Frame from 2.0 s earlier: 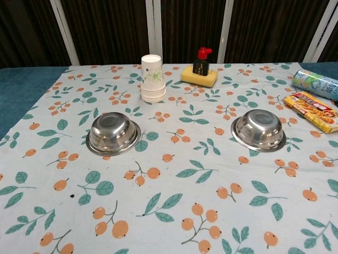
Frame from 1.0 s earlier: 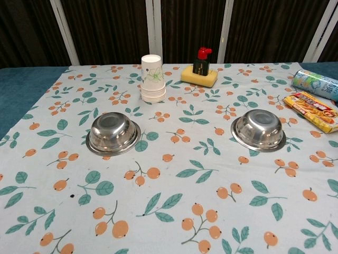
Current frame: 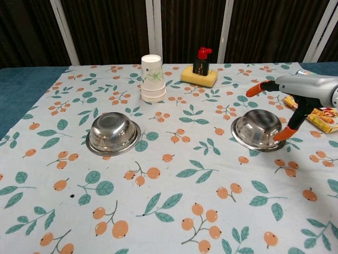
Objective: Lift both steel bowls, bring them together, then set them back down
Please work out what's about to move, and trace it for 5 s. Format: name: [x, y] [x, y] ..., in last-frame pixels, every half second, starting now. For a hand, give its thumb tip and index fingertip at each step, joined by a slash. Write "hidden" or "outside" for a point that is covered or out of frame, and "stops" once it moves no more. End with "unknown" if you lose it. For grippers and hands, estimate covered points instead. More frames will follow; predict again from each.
steel bowl: [258, 130] [258, 130] [259, 130] [261, 131] [260, 132] [256, 124] [277, 93] [291, 82] [290, 85] [295, 83] [302, 81]
left robot hand: outside outside outside outside outside outside outside [21, 93]/[43, 56] [70, 117]/[96, 81] [99, 135]/[123, 102] [105, 145]/[130, 114]
right robot hand: [274, 139]/[247, 95] [265, 147]/[241, 108] [259, 152]/[236, 113] [259, 149]/[237, 111] [259, 149]/[239, 116] [255, 142]/[235, 109] [276, 113]/[254, 77] [291, 102]/[265, 68] [292, 105]/[264, 73] [296, 102]/[270, 71] [302, 100]/[277, 69]

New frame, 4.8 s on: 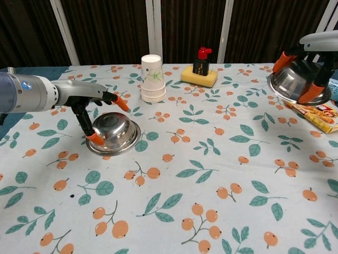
steel bowl: [113, 133] [112, 136] [108, 135] [107, 118] [103, 75] [98, 29] [111, 24] [135, 30] [143, 28] [157, 34] [161, 36]
steel bowl: [299, 83] [307, 79] [314, 77] [313, 73] [295, 56] [270, 35] [254, 29] [240, 29] [215, 25] [202, 31] [199, 33]
left robot hand: [102, 142]/[128, 110] [109, 148]/[132, 119] [109, 148]/[129, 121] [109, 129]/[126, 102] [106, 79]/[113, 51] [101, 25]/[97, 0] [115, 17]/[108, 0] [139, 30]/[132, 0] [147, 23]/[140, 0] [161, 34]/[156, 2] [166, 38]/[161, 2]
right robot hand: [299, 102]/[274, 71] [307, 97]/[282, 67] [314, 95]/[289, 64] [312, 91]/[288, 60] [291, 68]/[275, 37] [264, 37]/[259, 8] [249, 23]/[253, 0] [231, 19]/[239, 0] [204, 12]/[213, 0] [190, 16]/[201, 3] [187, 17]/[198, 4]

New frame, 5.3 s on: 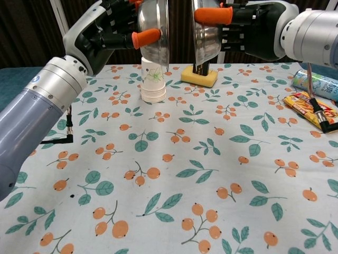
steel bowl: [155, 32] [168, 35] [153, 32] [127, 42] [93, 86] [96, 111] [97, 127] [98, 134] stops
steel bowl: [206, 31] [196, 38] [210, 34] [234, 51] [252, 89] [251, 113] [255, 121] [256, 126] stops
left robot hand: [160, 34]/[154, 0] [174, 40]/[170, 0] [158, 36]/[154, 0] [131, 47]/[130, 11] [99, 89]/[105, 61] [103, 113]/[108, 90] [103, 127]/[109, 102] [99, 123]/[110, 91] [96, 101]/[107, 63] outside outside
right robot hand: [195, 15]/[206, 2] [185, 20]/[196, 8] [200, 17]/[210, 3] [227, 53]/[226, 24] [254, 106]/[229, 70] [259, 133]/[227, 99] [263, 140]/[230, 109] [266, 143]/[232, 109] [285, 123]/[255, 81] [337, 66]/[326, 26] outside

